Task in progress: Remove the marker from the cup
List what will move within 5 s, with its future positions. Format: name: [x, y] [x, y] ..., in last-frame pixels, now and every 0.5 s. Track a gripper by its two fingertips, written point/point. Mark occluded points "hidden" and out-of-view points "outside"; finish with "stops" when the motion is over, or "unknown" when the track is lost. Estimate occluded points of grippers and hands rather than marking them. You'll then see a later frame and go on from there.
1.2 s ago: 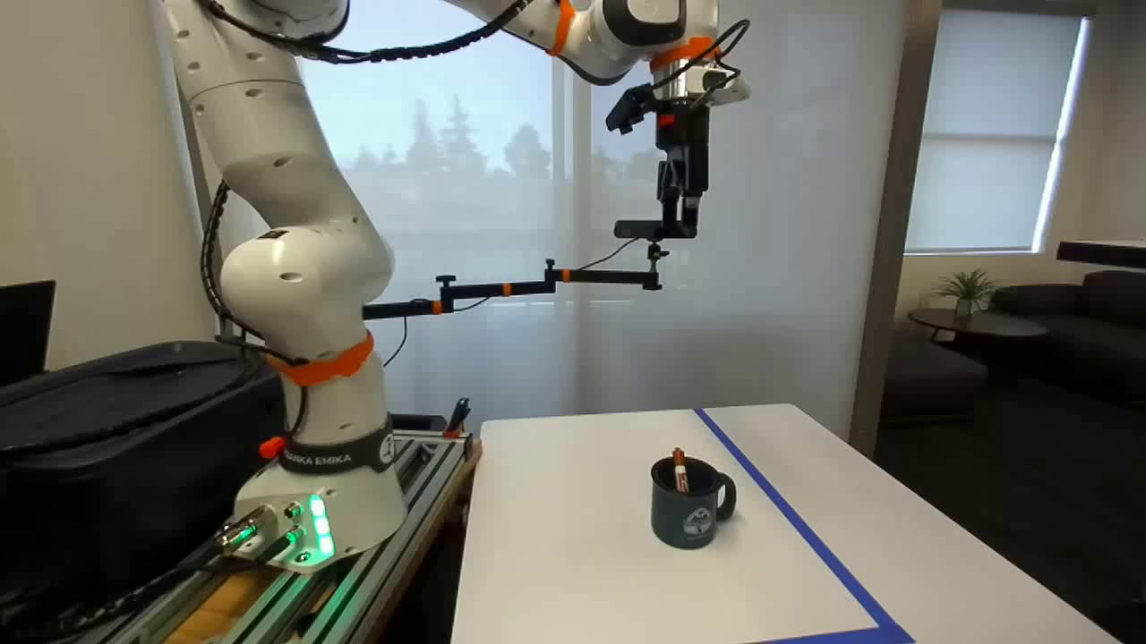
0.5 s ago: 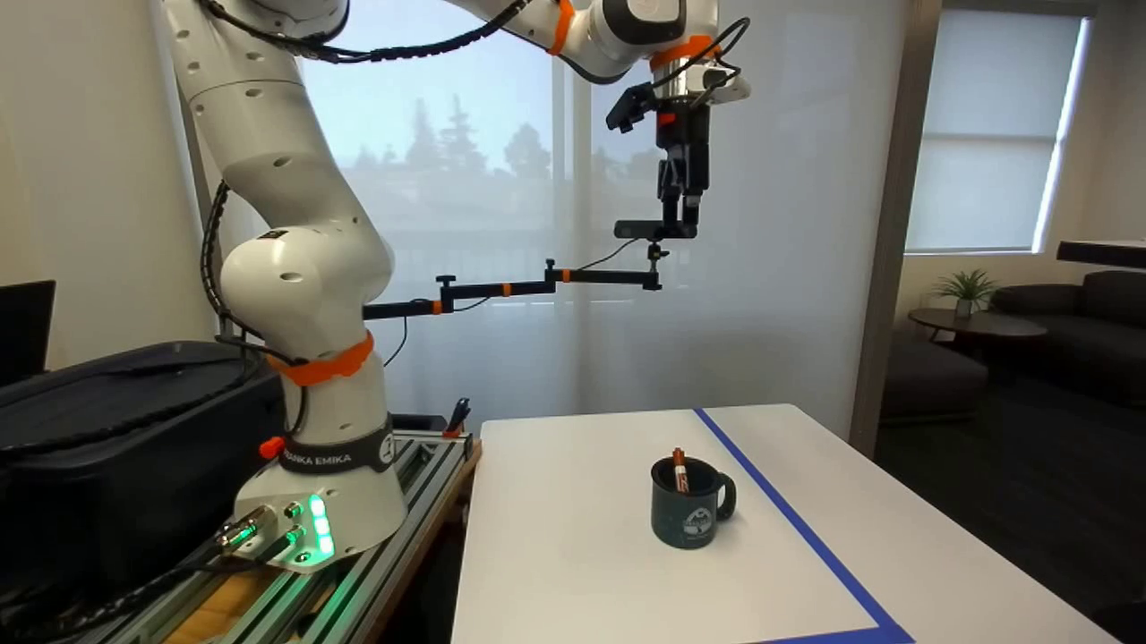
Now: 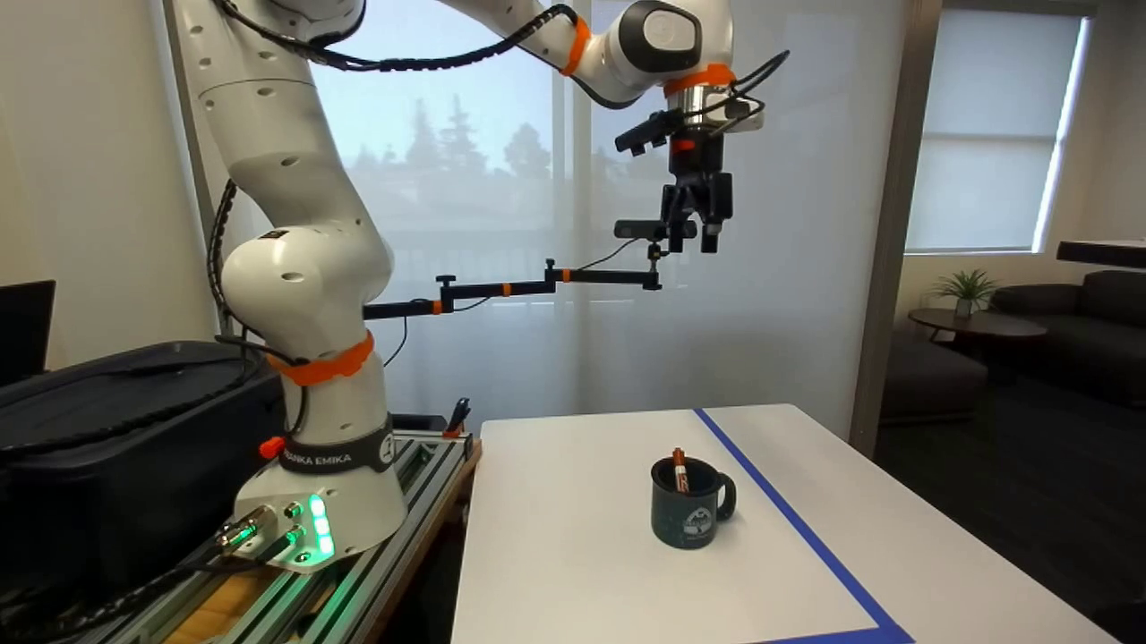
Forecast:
gripper: [710, 253]/[678, 254] [762, 309]/[707, 306] [751, 367]/[693, 356] [749, 375]/[691, 363] [717, 401]/[662, 383] [709, 424]/[651, 408] [721, 447]/[660, 438] [714, 455]/[655, 444] [715, 463]/[657, 457] [697, 466]/[672, 464] [702, 473]/[672, 471]

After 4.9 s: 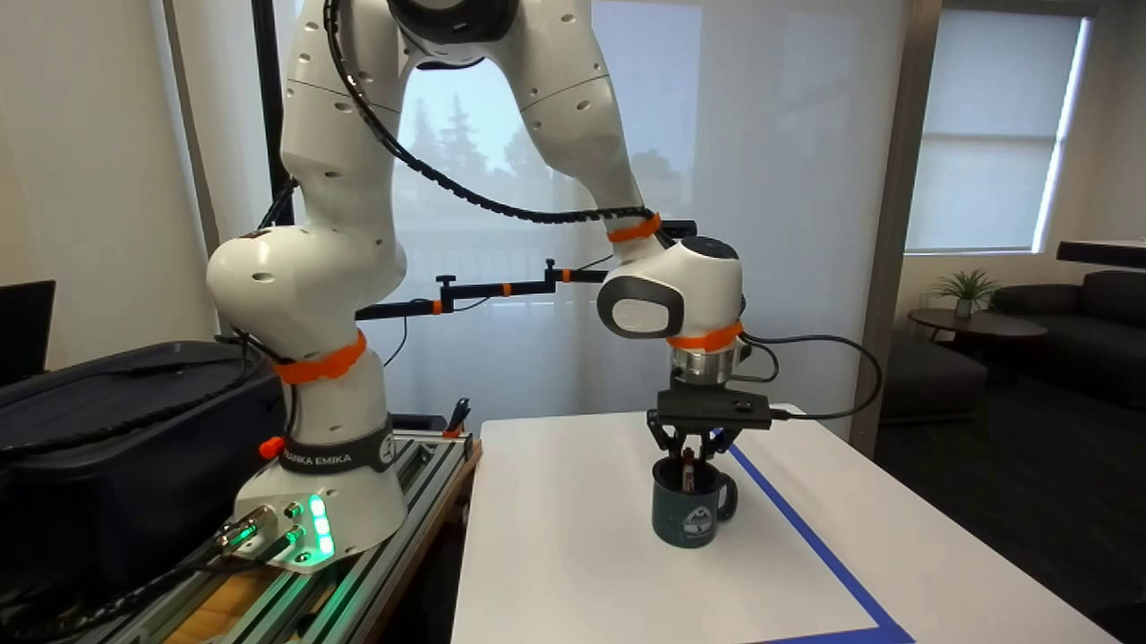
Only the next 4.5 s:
red and white marker: [688, 488] [689, 487] [689, 475] [679, 422] [670, 397] [675, 427] [680, 449] [702, 436] [723, 424] [735, 417]
gripper: [698, 469]/[678, 468] [696, 486]/[675, 485] [691, 465]/[680, 465] [679, 415]/[668, 416] [665, 389]/[656, 391] [669, 422]/[663, 426] [679, 442]/[667, 452] [690, 403]/[664, 414] [668, 370]/[639, 369] [666, 369]/[638, 369]

